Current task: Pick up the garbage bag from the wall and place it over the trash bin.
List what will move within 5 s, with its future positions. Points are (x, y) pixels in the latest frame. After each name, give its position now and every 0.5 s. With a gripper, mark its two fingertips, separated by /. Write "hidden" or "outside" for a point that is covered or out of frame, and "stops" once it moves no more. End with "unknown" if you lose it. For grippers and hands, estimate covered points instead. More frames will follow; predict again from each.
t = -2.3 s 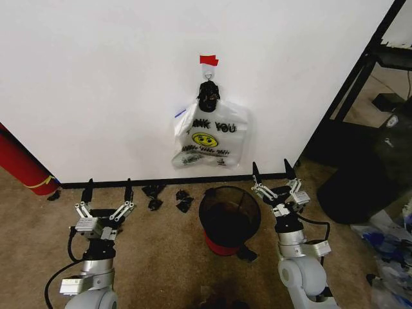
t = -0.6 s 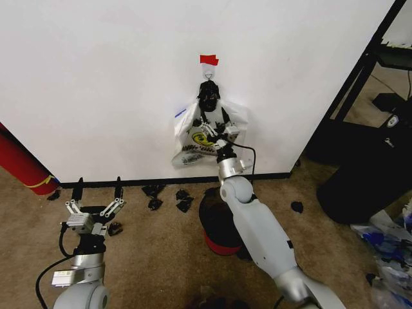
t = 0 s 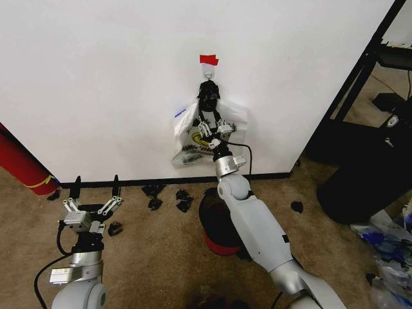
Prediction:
translucent smiley garbage bag with blue handles: (210, 132) (210, 132) (211, 132) (212, 132) (210, 133) (210, 133) (210, 134) (213, 137) (224, 146) (233, 152) (235, 155)
robot's right gripper: (212, 109)/(200, 110) (217, 112)/(200, 113) (214, 108)/(200, 109) (214, 108)/(206, 108) (209, 108)/(209, 108) (205, 113)/(205, 113) (212, 132)/(212, 132) (224, 157)/(224, 157) (235, 177)/(235, 178) (245, 197)/(244, 198) (245, 210)/(245, 210)

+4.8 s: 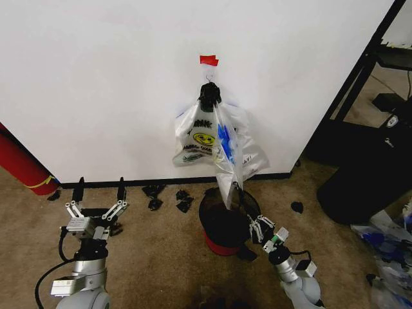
translucent smiley garbage bag with blue handles: (236, 154) (235, 156) (233, 153) (231, 151) (225, 148) (219, 148) (217, 148) (216, 148) (214, 147) (211, 147) (207, 148)
robot's left gripper: (83, 179)/(120, 179) (83, 179)/(119, 179) (83, 178)/(120, 178) (100, 169)/(134, 174) (153, 151)/(178, 166) (184, 143)/(204, 164) (194, 140)/(213, 161) (202, 142)/(219, 163) (187, 135)/(203, 154) (187, 135)/(196, 143) (186, 136)/(187, 136)
robot's right gripper: (245, 206)/(245, 206) (248, 218)/(248, 218) (249, 230)/(249, 230) (254, 196)/(254, 196) (238, 162)/(238, 162) (229, 175)/(228, 175) (222, 180)/(222, 180) (225, 181)/(225, 181) (223, 183)/(223, 183) (223, 185)/(223, 185) (226, 186)/(226, 186)

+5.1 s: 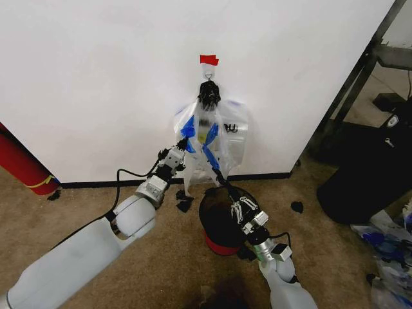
translucent smiley garbage bag with blue handles: (206, 148) (207, 150) (205, 150) (203, 149) (202, 149) (203, 149) (208, 150) (212, 152) (215, 160) (218, 173) (219, 195)
robot's left gripper: (186, 137)/(186, 137) (186, 143)/(186, 143) (185, 145)/(185, 145) (186, 145)/(187, 145) (186, 145)/(186, 145) (186, 145)/(186, 145) (183, 148)/(183, 148) (174, 159)/(174, 159) (174, 157)/(174, 157) (174, 170)/(175, 170) (178, 181)/(178, 181)
robot's right gripper: (226, 186)/(226, 186) (231, 197)/(230, 197) (251, 162)/(239, 168) (231, 158)/(210, 173) (216, 159)/(205, 168) (211, 159)/(210, 160) (234, 150)/(234, 150) (249, 159)/(249, 159) (259, 178)/(259, 178) (263, 200)/(263, 200) (261, 208)/(261, 209)

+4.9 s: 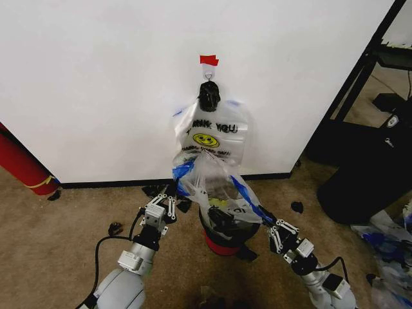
translucent smiley garbage bag with blue handles: (218, 193) (221, 203) (224, 215) (225, 217) (226, 218) (227, 220) (228, 224) (230, 228) (231, 231) (232, 232) (236, 235)
robot's left gripper: (176, 180)/(176, 180) (189, 198)/(189, 198) (189, 225)/(189, 225) (189, 232)/(189, 232) (187, 234)/(187, 234) (186, 234)/(186, 234) (187, 236)/(188, 237) (189, 235)/(192, 252) (187, 233)/(190, 267) (191, 234)/(194, 267) (192, 233)/(196, 267)
robot's right gripper: (260, 210)/(260, 210) (255, 219)/(255, 219) (264, 233)/(264, 234) (273, 236)/(273, 236) (277, 229)/(277, 229) (270, 224)/(270, 224) (270, 218)/(270, 218) (283, 225)/(279, 228) (290, 229)/(279, 249) (294, 226)/(279, 245) (291, 235)/(281, 261)

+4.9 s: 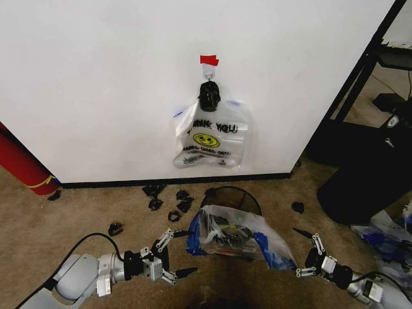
translucent smiley garbage bag with blue handles: (236, 236) (233, 230) (232, 227) (232, 229) (232, 229) (232, 229) (232, 229) (232, 229) (233, 229) (236, 230) (239, 232)
robot's left gripper: (192, 233)/(195, 267) (194, 234)/(198, 268) (196, 232)/(201, 266) (194, 231)/(199, 265) (188, 220)/(194, 252) (173, 154)/(191, 181) (196, 158)/(213, 176) (214, 157)/(231, 172) (212, 173)/(225, 189) (225, 184)/(236, 202) (226, 188)/(231, 197)
robot's right gripper: (292, 232)/(281, 257) (295, 222)/(279, 241) (299, 215)/(282, 222) (281, 225)/(270, 248) (294, 221)/(289, 252) (328, 156)/(304, 163) (332, 153)/(302, 157) (359, 153)/(324, 154) (361, 158)/(325, 157) (358, 169)/(322, 169) (360, 169)/(323, 169)

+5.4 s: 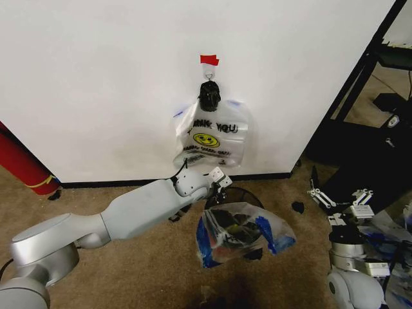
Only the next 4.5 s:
translucent smiley garbage bag with blue handles: (241, 232) (238, 218) (228, 208) (222, 216) (226, 221) (227, 221) (227, 221) (227, 221) (226, 221) (224, 220)
black mesh trash bin with red base: (233, 221) (223, 209) (208, 207) (204, 216) (208, 221) stops
robot's left gripper: (225, 191)/(227, 194) (207, 185)/(207, 185) (186, 202)/(186, 202) (176, 216)/(177, 216) (183, 222)/(187, 221) (165, 186)/(183, 185) (206, 191)/(229, 204) (207, 196)/(227, 211) (209, 195)/(218, 201) (204, 199)/(204, 200)
robot's right gripper: (352, 168)/(316, 169) (346, 169)/(311, 172) (338, 168)/(303, 172) (324, 168)/(290, 173) (323, 170)/(290, 175) (322, 173)/(289, 178) (298, 181)/(270, 191) (293, 183)/(265, 193) (289, 184)/(262, 194) (282, 187)/(257, 197)

